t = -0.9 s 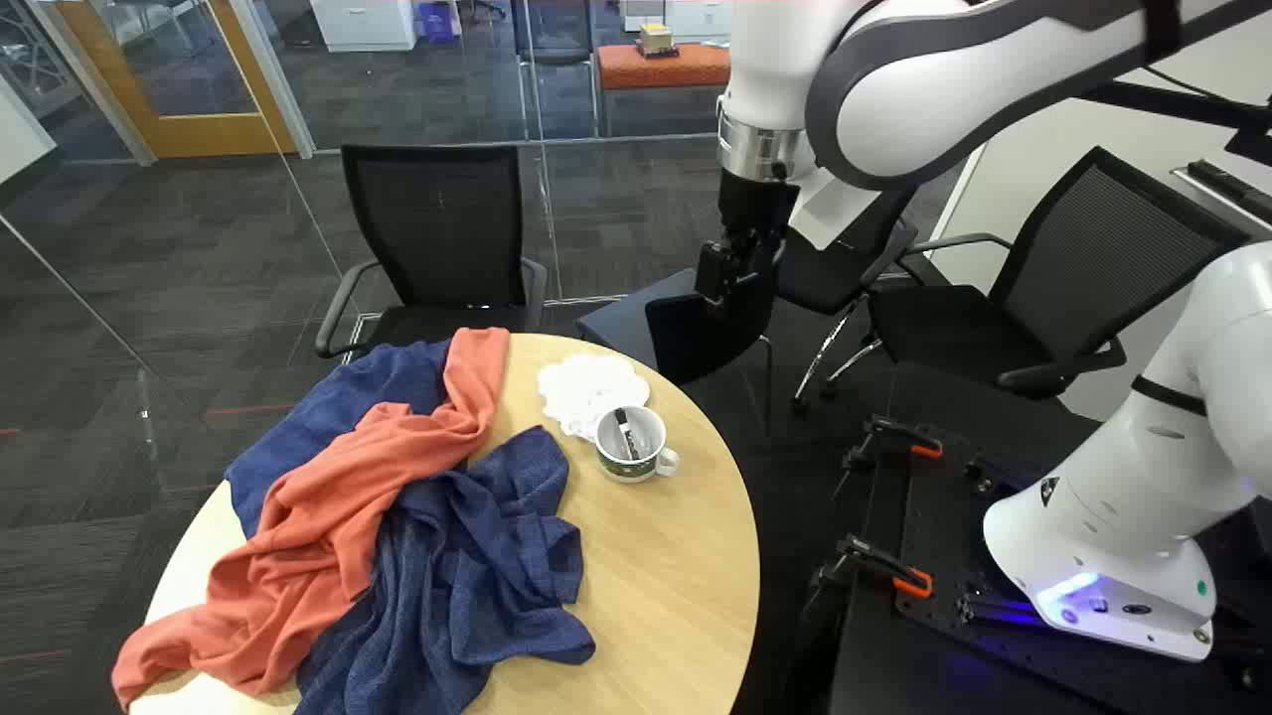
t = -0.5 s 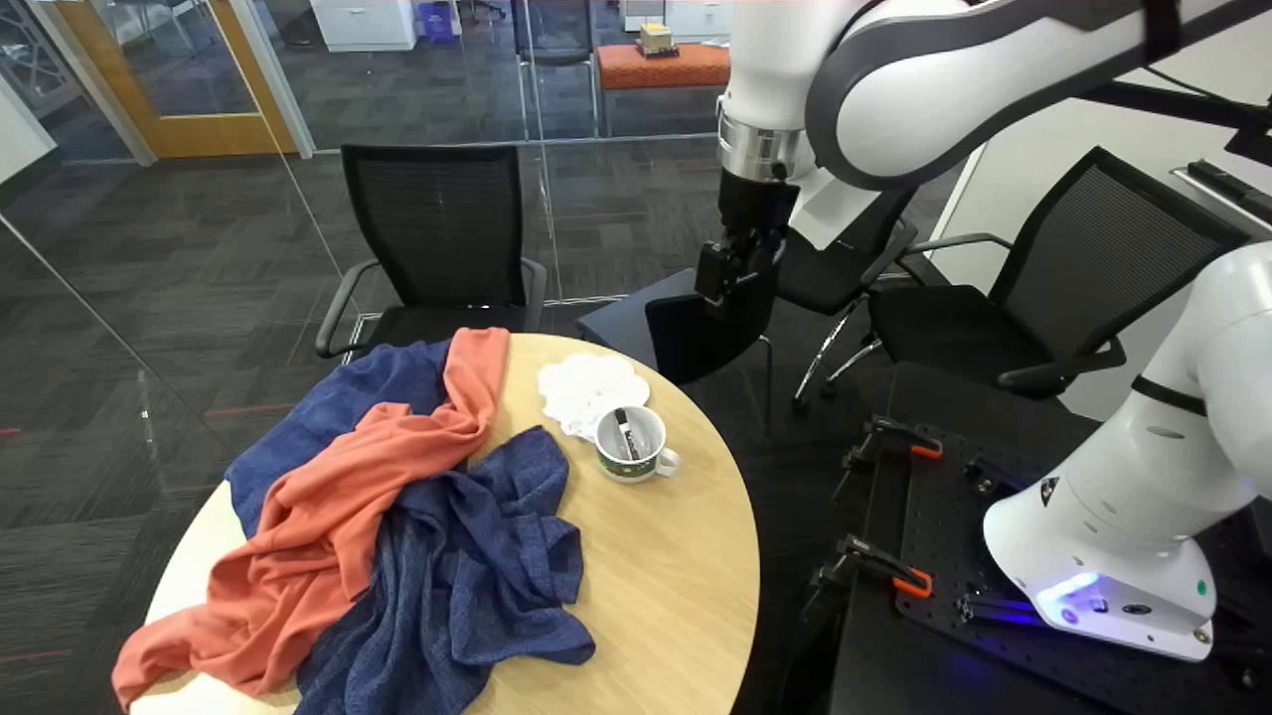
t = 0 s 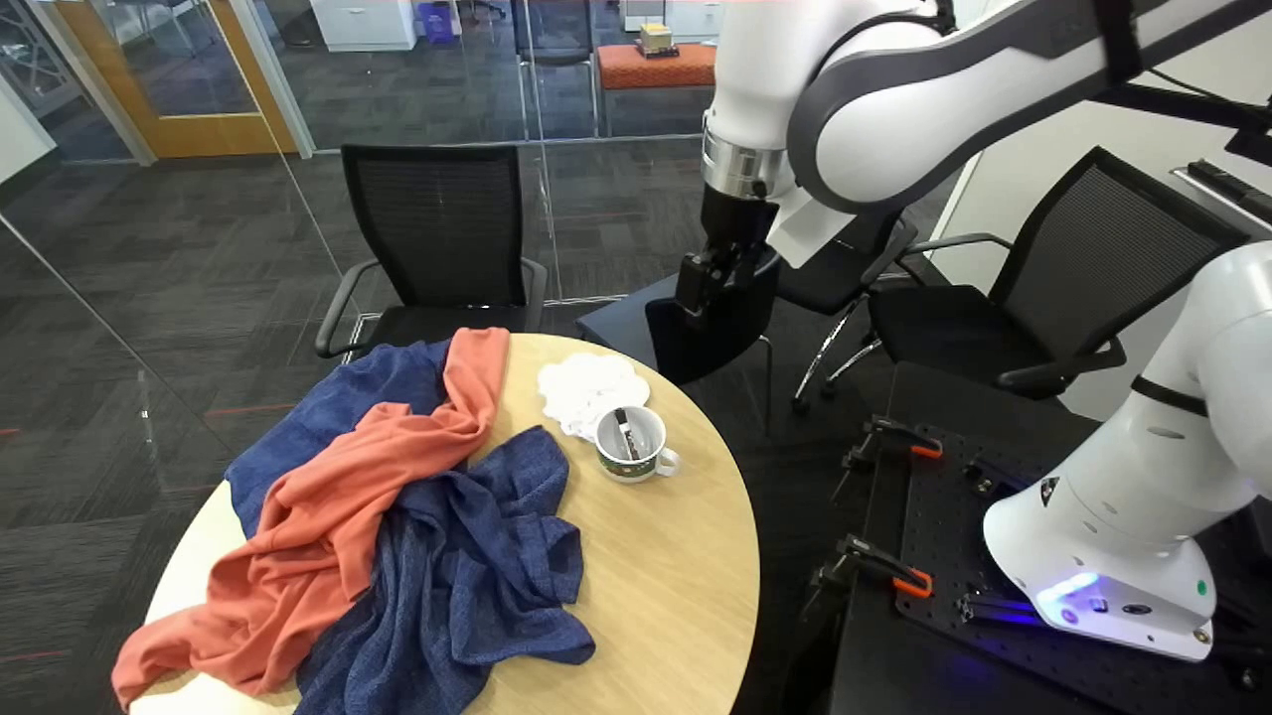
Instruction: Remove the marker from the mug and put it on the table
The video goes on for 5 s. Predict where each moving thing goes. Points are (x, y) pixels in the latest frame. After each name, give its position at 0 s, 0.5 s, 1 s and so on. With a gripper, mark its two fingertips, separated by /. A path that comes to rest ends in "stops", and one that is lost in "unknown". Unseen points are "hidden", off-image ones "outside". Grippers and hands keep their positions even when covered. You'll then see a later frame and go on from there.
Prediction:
gripper: (737, 285)/(695, 321) (692, 337)/(645, 366) (673, 380)/(625, 405) (660, 392)/(611, 414) (660, 392)/(610, 411) (659, 402)/(611, 422) (647, 418)/(616, 431) (641, 419)/(612, 432) (641, 419)/(614, 431) (629, 427)/(621, 431) (621, 408)/(612, 413)

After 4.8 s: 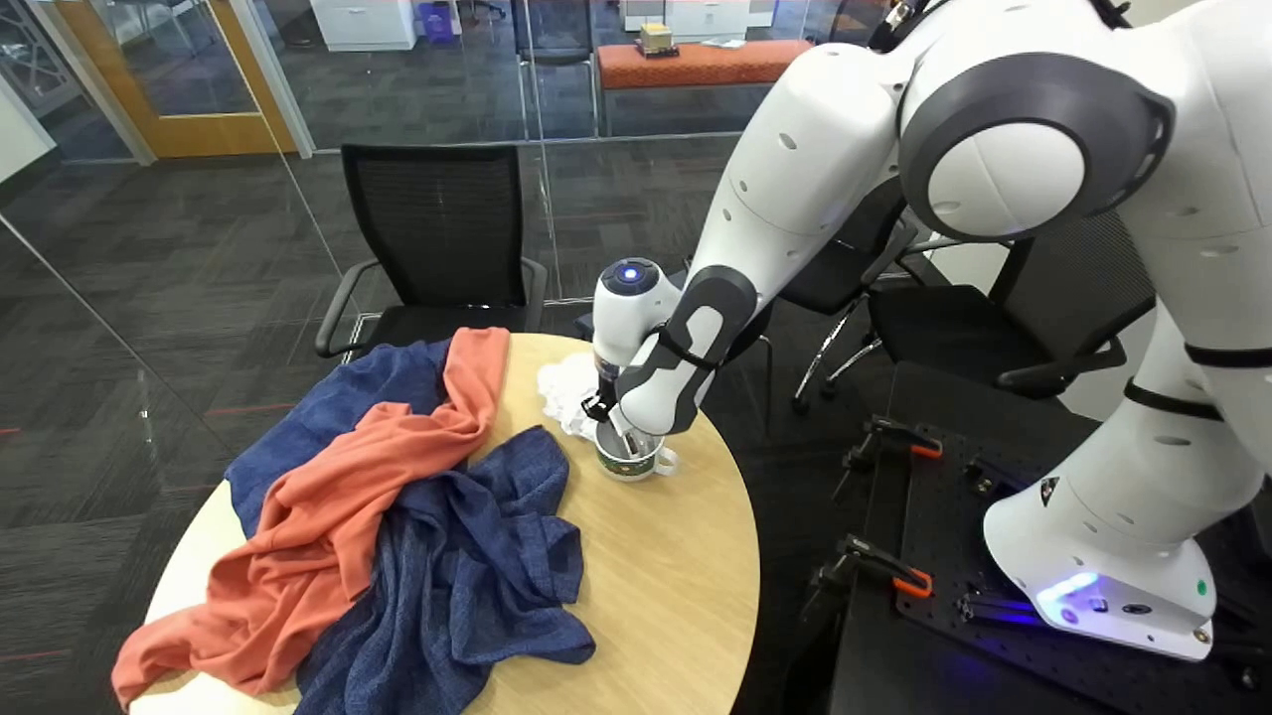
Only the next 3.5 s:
black and white marker: (624, 435) (631, 442) (639, 450) (656, 498) (665, 548) (649, 567) (636, 571) (633, 569)
gripper: (623, 417)/(615, 421) (623, 399)/(614, 404) (630, 418)/(621, 424) (644, 470)/(635, 478) (652, 522)/(644, 530) (634, 546)/(627, 555) (627, 536)/(608, 558) (625, 516)/(588, 560)

